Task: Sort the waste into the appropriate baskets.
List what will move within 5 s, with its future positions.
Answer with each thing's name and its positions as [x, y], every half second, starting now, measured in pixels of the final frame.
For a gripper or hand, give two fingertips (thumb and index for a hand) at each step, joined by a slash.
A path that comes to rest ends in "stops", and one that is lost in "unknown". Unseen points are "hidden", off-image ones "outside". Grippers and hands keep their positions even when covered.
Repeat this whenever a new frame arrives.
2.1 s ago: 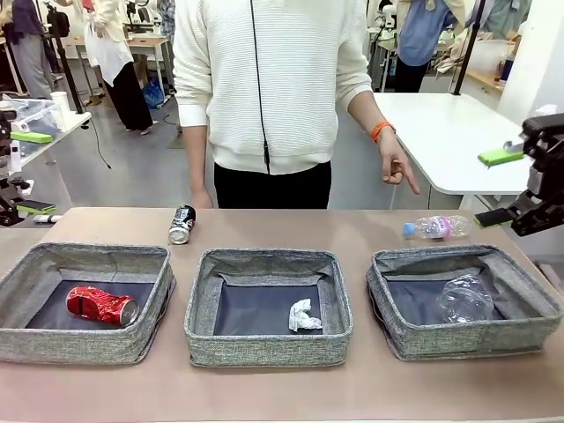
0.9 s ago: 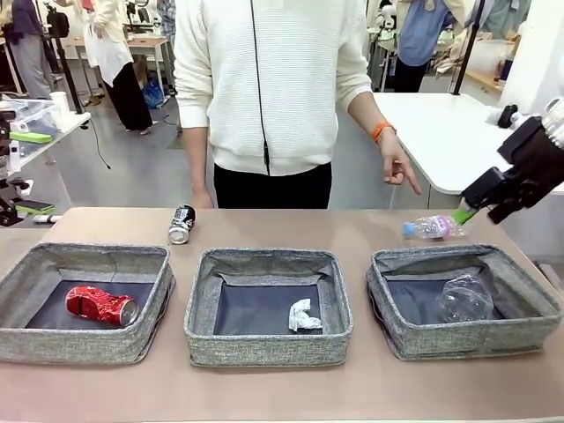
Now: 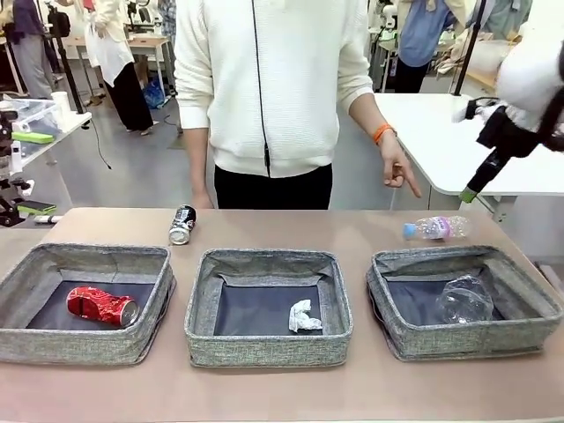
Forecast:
clear plastic bottle with blue cap: [438, 227] [438, 227] [438, 227] [438, 227] [438, 227] [439, 229] [440, 231] [440, 230] [440, 229] [448, 222] [459, 214]
hand on the right: [387, 183]/[420, 197] [386, 182]/[419, 196] [387, 181]/[419, 196] [384, 181]/[417, 195] [384, 182]/[417, 197] [384, 182]/[416, 197] [383, 183]/[414, 197] [383, 183]/[414, 197] [382, 183]/[413, 197] [365, 186]/[390, 200] [345, 190]/[361, 205]
robot's right gripper: [482, 183]/[464, 198] [472, 177]/[470, 197] [470, 177]/[469, 197] [449, 182]/[454, 203] [441, 201]/[452, 220] [429, 217]/[442, 234] [428, 220]/[440, 236] [430, 227]/[437, 236] [431, 225]/[437, 234] [434, 226]/[436, 229] [434, 225]/[436, 228]

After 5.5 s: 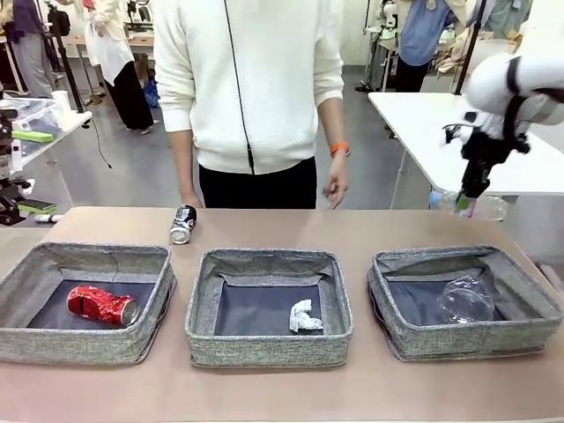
clear plastic bottle with blue cap: [470, 205] [440, 191] [410, 176] [421, 169] [409, 164] [344, 128] [300, 93] [290, 63] [283, 45] stops
hand on the left: [202, 218]/[195, 229] [195, 216]/[189, 228] [188, 215]/[182, 227] [186, 216]/[181, 228] [202, 218]/[195, 229] [209, 219]/[202, 230] [214, 220]/[207, 231] stops
hand on the right: [325, 194]/[331, 210] [313, 205]/[320, 219] [300, 217]/[308, 228] [301, 219]/[309, 230] [312, 219]/[317, 232] [316, 223]/[321, 235] [319, 225]/[324, 238] [321, 227]/[326, 239] [322, 227]/[327, 239] [321, 224]/[327, 236] [321, 218]/[325, 230]
robot's right gripper: [460, 202]/[461, 205] [461, 155]/[458, 153] [398, 173]/[397, 171] [409, 165]/[407, 163] [399, 166]/[394, 162] [347, 123]/[336, 121] [295, 90]/[282, 89] [294, 53]/[280, 50] stops

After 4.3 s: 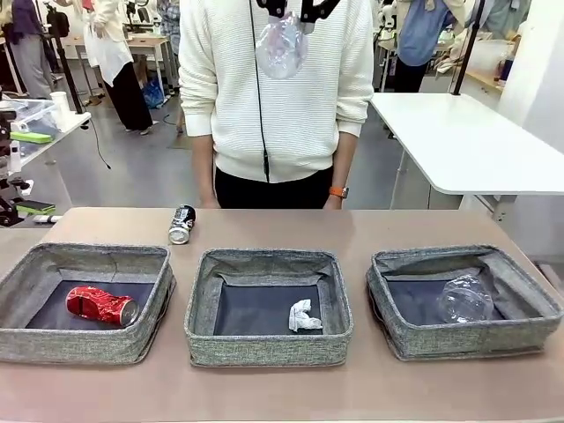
clear plastic bottle with blue cap: [282, 46] [283, 46] [283, 46] [282, 46] [285, 48] [321, 74] [448, 164] [440, 216] [438, 245] [438, 267] [426, 305]
hand on the right: [322, 226]/[327, 239] [321, 220]/[326, 233] [330, 207]/[339, 222] [350, 188]/[373, 210] [362, 190]/[397, 213] [364, 189]/[400, 212] [365, 189]/[401, 211] [365, 188]/[402, 210] [366, 188]/[403, 210] [366, 188]/[402, 210] [357, 185]/[381, 202]
robot's right gripper: [295, 54]/[281, 52] [295, 54]/[281, 52] [295, 54]/[281, 52] [295, 54]/[281, 52] [295, 54]/[281, 52] [322, 71]/[309, 69] [442, 164]/[431, 160] [436, 252]/[427, 246] [450, 254]/[417, 229] [462, 253]/[421, 221] [463, 253]/[421, 221]

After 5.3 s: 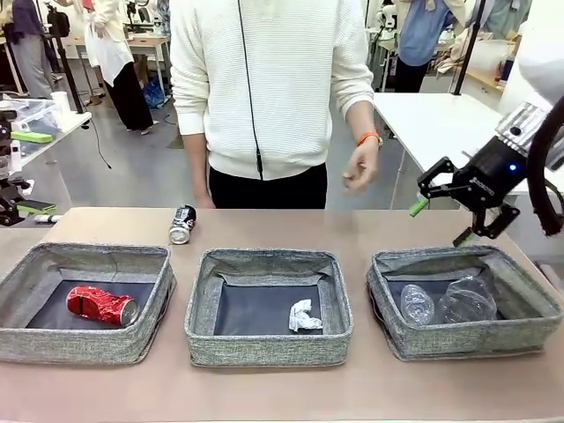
hand on the left: [214, 220]/[207, 232] [200, 219]/[193, 230] [195, 218]/[188, 229] [196, 217]/[189, 228] [213, 219]/[206, 230] [228, 210]/[219, 215] [227, 180]/[204, 195] [221, 175]/[193, 194] stops
hand on the right: [345, 177]/[349, 188] [318, 205]/[324, 217] [307, 218]/[313, 229] [305, 219]/[311, 231] [316, 223]/[321, 235] stops
robot's left gripper: [48, 144]/[52, 207] [48, 144]/[52, 207] [48, 144]/[52, 207] [48, 144]/[52, 207] [48, 144]/[52, 207] [48, 144]/[52, 207] [48, 144]/[52, 207] [48, 144]/[52, 207] [51, 145]/[54, 206] [171, 138]/[144, 168] [166, 205]/[129, 210]
robot's right gripper: [451, 241]/[411, 210] [434, 162]/[426, 103] [433, 196]/[437, 132] [439, 186]/[443, 123] stops

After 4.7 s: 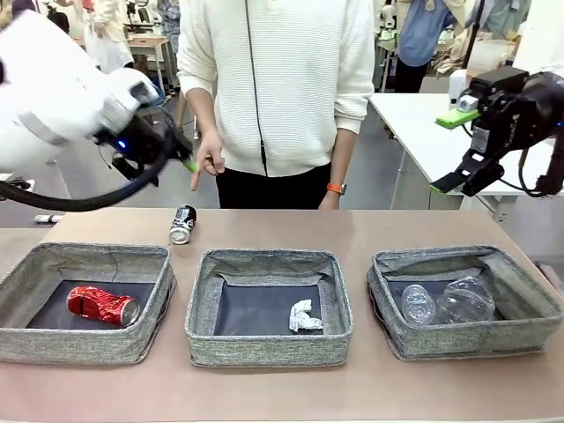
black drink can: [182, 225] [182, 225] [182, 225] [182, 225] [182, 225] [182, 225] [181, 226] [179, 226] [134, 218] [108, 267] [120, 265]
hand on the left: [221, 171]/[193, 190] [221, 171]/[193, 190] [220, 171]/[193, 190] [221, 171]/[194, 190] [222, 172]/[196, 191] [223, 173]/[198, 192] [223, 173]/[198, 192] [221, 173]/[196, 191] [212, 200]/[202, 209] [197, 213]/[191, 223] [195, 216]/[189, 227]
hand on the right: [318, 223]/[323, 235] [317, 222]/[321, 235] [316, 222]/[321, 234] [317, 221]/[321, 234] [317, 222]/[322, 234] [317, 222]/[322, 234] [317, 222]/[321, 234] [316, 221]/[320, 234] [305, 220]/[310, 233] [298, 217]/[304, 230] [295, 219]/[301, 231]
robot's left gripper: [192, 162]/[159, 177] [158, 205]/[119, 210] [168, 211]/[130, 215] [185, 219]/[151, 223] [201, 223]/[170, 228] [191, 229]/[180, 231] [183, 232]/[181, 232] [184, 231]/[174, 232] [152, 205]/[136, 212] [123, 280]/[104, 286] [134, 274]/[115, 280]

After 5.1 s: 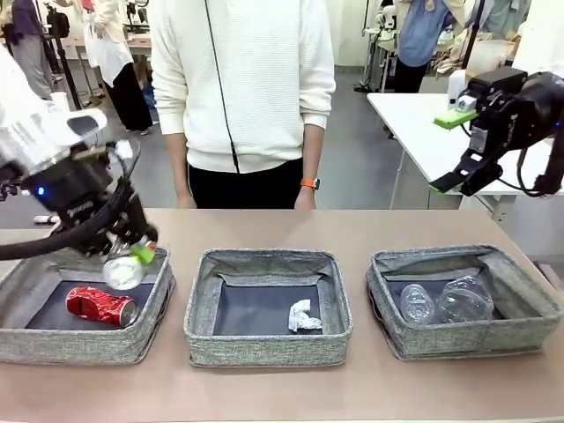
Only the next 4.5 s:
black drink can: [124, 262] [222, 164] [320, 67] [274, 63] [268, 57] [273, 56] stops
hand on the left: [196, 217]/[189, 227] [209, 216]/[202, 227] [222, 216]/[215, 227] [231, 213]/[224, 225] [232, 213]/[224, 224] [226, 214]/[219, 225] [229, 205]/[227, 214] [208, 191]/[192, 201] [161, 192]/[117, 209] [160, 194]/[115, 211]
hand on the right: [294, 219]/[300, 232] [306, 219]/[312, 232] [317, 219]/[323, 232] [323, 219]/[329, 232] [322, 217]/[328, 230] [318, 219]/[323, 232] stops
robot's left gripper: [147, 261]/[128, 268] [291, 173]/[261, 181] [348, 85]/[313, 94] [304, 69]/[268, 73] [292, 78]/[257, 79] [297, 76]/[261, 77] stops

